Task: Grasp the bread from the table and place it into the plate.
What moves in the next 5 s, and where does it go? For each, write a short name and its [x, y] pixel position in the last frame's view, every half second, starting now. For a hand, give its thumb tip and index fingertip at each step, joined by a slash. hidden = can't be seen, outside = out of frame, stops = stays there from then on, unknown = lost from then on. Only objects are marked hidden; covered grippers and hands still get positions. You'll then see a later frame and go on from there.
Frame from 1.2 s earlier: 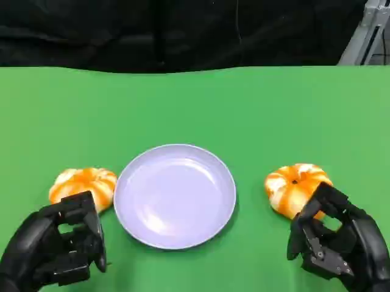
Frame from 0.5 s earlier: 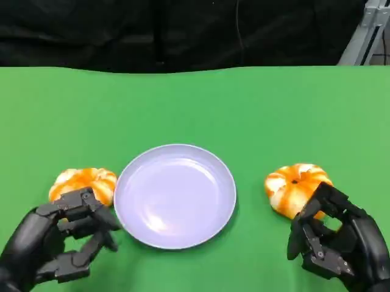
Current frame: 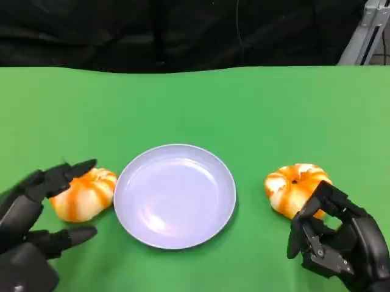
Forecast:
orange striped bread: [83, 194] [83, 194] [83, 194] [84, 193] [82, 184] [97, 172] [136, 178] [168, 201] [183, 213] stops
left robot hand: [96, 231]/[96, 162] [78, 224]/[99, 166] [76, 216]/[97, 173] [80, 218]/[95, 177] [79, 208]/[91, 173] [92, 196]/[105, 161] [129, 202]/[144, 162] [154, 222]/[175, 173] [166, 235]/[185, 168] [151, 220]/[171, 188] [119, 227]/[133, 234]

